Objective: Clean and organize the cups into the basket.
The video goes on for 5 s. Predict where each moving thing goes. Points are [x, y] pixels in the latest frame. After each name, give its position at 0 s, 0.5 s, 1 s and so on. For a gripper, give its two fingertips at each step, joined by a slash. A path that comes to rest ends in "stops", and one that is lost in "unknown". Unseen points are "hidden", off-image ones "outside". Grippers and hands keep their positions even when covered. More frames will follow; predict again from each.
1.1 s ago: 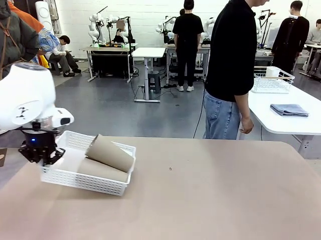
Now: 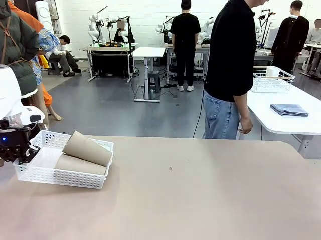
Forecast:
white plastic basket: [65, 160] [66, 163] [68, 165] stops
robot's left gripper: [24, 170]/[23, 170] [26, 174]/[25, 174] [36, 176]/[22, 174] [38, 176]/[20, 173] [40, 174]/[17, 171] [40, 168]/[15, 166] [15, 151]/outside [4, 148]/outside [5, 147]/outside outside outside

